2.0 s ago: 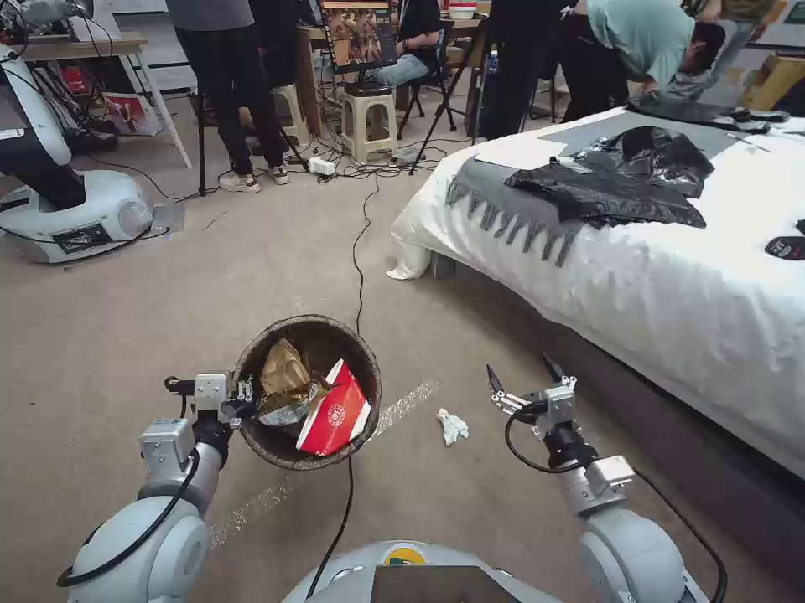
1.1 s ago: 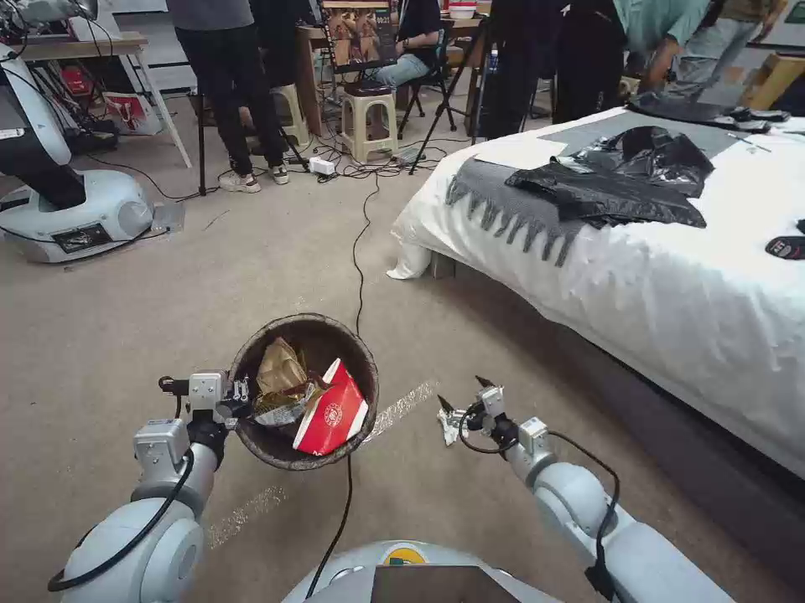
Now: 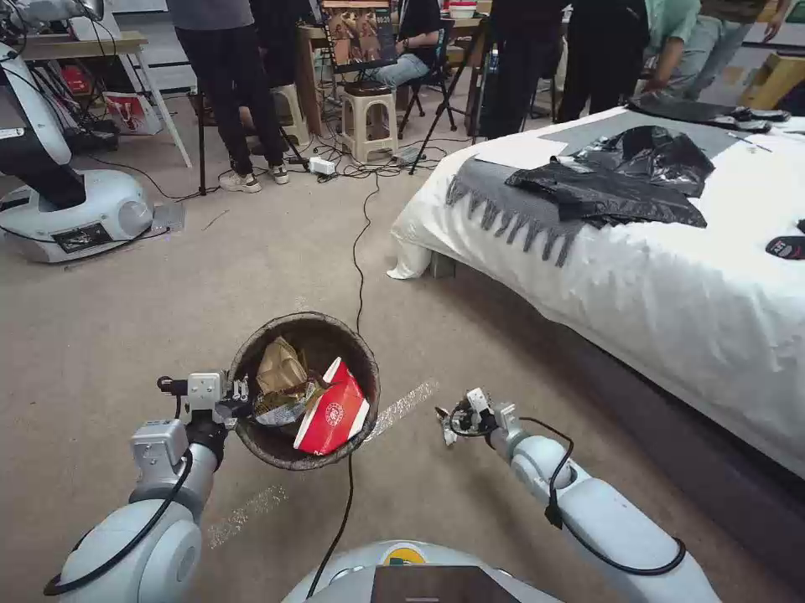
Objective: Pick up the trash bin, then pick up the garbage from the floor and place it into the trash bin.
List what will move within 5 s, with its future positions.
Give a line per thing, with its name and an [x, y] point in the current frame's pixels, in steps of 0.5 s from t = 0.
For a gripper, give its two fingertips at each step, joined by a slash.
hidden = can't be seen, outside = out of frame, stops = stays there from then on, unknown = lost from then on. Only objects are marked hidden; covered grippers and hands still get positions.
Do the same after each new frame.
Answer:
crumpled white tissue: [452, 427] [452, 427] [452, 427] [452, 427] [452, 426] [452, 424] [452, 421] [447, 384] [438, 333] [395, 321] [329, 335]
robot's right gripper: [467, 393]/[436, 410] [463, 405]/[433, 423] [462, 410]/[432, 428] [465, 414]/[436, 432] [465, 416]/[438, 433] [456, 422]/[445, 428] [454, 423]/[453, 424] [450, 385]/[450, 385] [443, 340]/[443, 340] [405, 308]/[404, 308] [329, 331]/[329, 332]

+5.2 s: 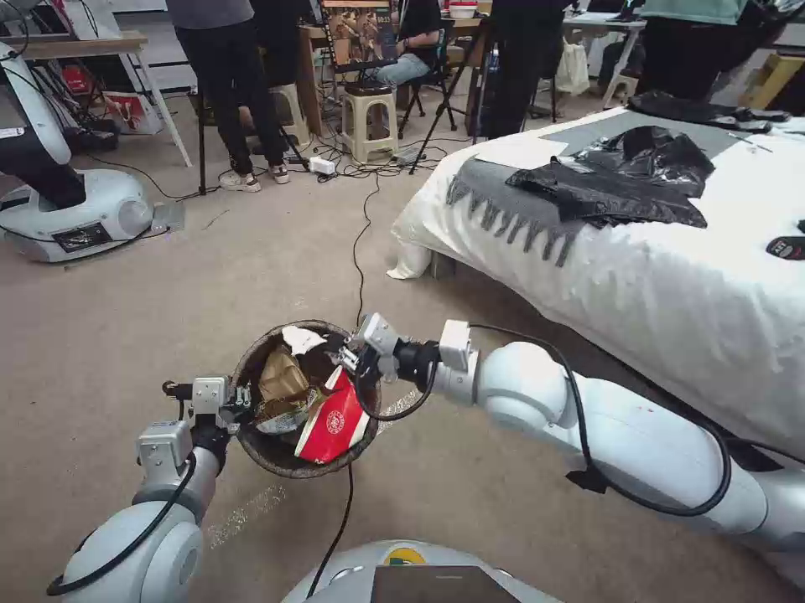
crumpled white tissue: [303, 340] [294, 357] [285, 374] [283, 379] [284, 379] [284, 378] [283, 379] [282, 379] [284, 378] stops
robot's right gripper: [316, 347]/[316, 347] [311, 360]/[310, 360] [309, 351]/[293, 378] [316, 335]/[283, 388] [323, 313]/[283, 368] [355, 295]/[313, 346] [434, 277]/[385, 310] [525, 296]/[470, 315] [565, 331]/[502, 341] [574, 344]/[509, 347] [567, 343]/[503, 346]

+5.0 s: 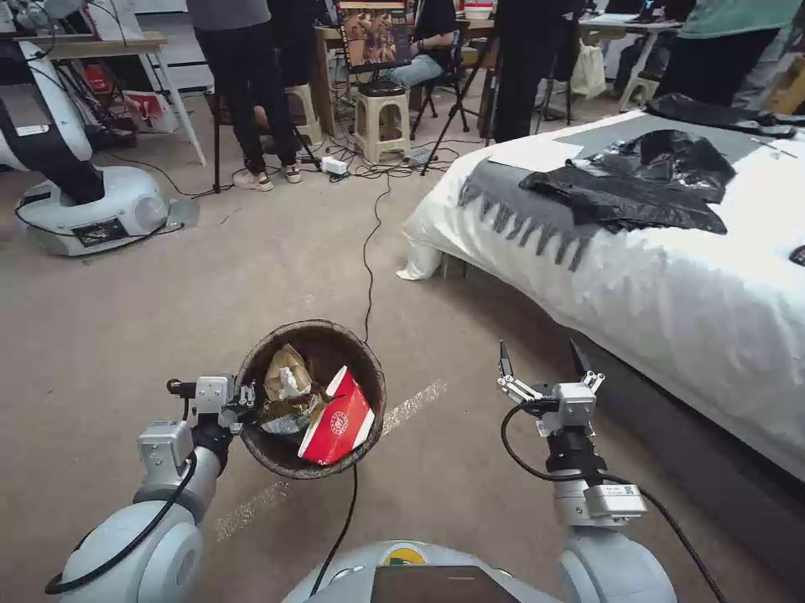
round brown trash bin: [311, 399] [310, 398] [308, 397] [308, 397] [308, 396] [308, 396] [307, 396] [306, 397] [307, 406] [308, 418] [308, 424]
crumpled white tissue: [288, 382] [286, 381] [285, 379] [284, 378] [284, 377] [284, 378] [284, 379] [283, 380] [284, 390] [284, 402] [285, 408]
robot's left gripper: [255, 366]/[255, 366] [253, 366]/[253, 366] [252, 365]/[252, 365] [251, 364]/[251, 364] [251, 363]/[251, 363] [253, 366]/[253, 366] [245, 369]/[246, 368] [252, 367]/[252, 367] [255, 378]/[255, 378] [260, 391]/[260, 391] [262, 399]/[262, 399]
robot's right gripper: [567, 343]/[503, 346] [566, 342]/[502, 345] [568, 341]/[504, 344] [572, 341]/[508, 343] [585, 340]/[519, 341] [589, 340]/[523, 340] [579, 341]/[515, 343] stops

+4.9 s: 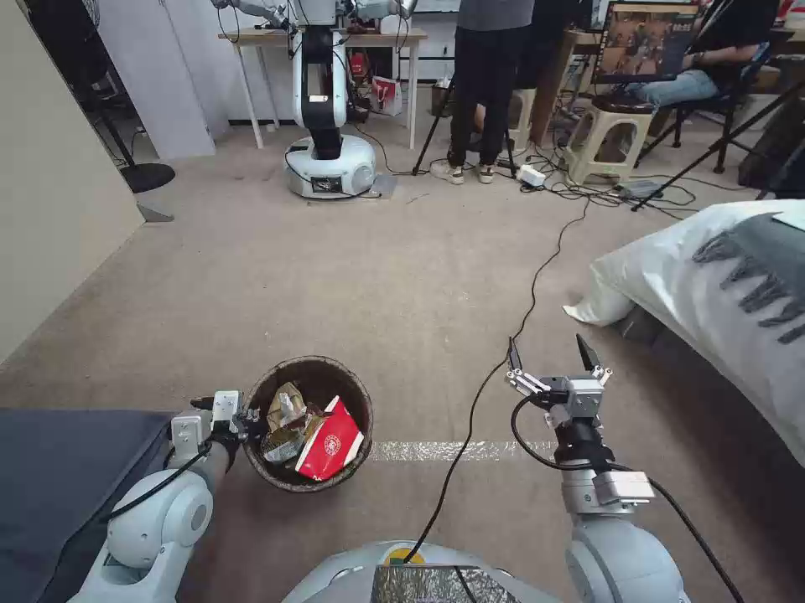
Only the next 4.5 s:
round brown trash bin: [308, 423] [309, 427] [309, 429] [305, 428] [299, 428] [294, 428] stops
crumpled white tissue: [284, 407] [286, 410] [286, 411] [282, 409] [275, 407] [267, 408] stops
robot's left gripper: [261, 398]/[261, 398] [263, 403]/[263, 403] [264, 405]/[264, 405] [260, 406]/[268, 405] [245, 403]/[280, 399] [232, 399]/[281, 395] [225, 393]/[277, 388] [205, 354]/[263, 348] [156, 332]/[229, 323] [151, 345]/[228, 335]
robot's right gripper: [576, 339]/[512, 341] [574, 337]/[511, 339] [576, 336]/[512, 338] [578, 335]/[513, 337] [582, 334]/[517, 336] [582, 334]/[516, 336] [579, 334]/[514, 336] [579, 335]/[514, 336] [585, 343]/[520, 341] [596, 352]/[528, 349]

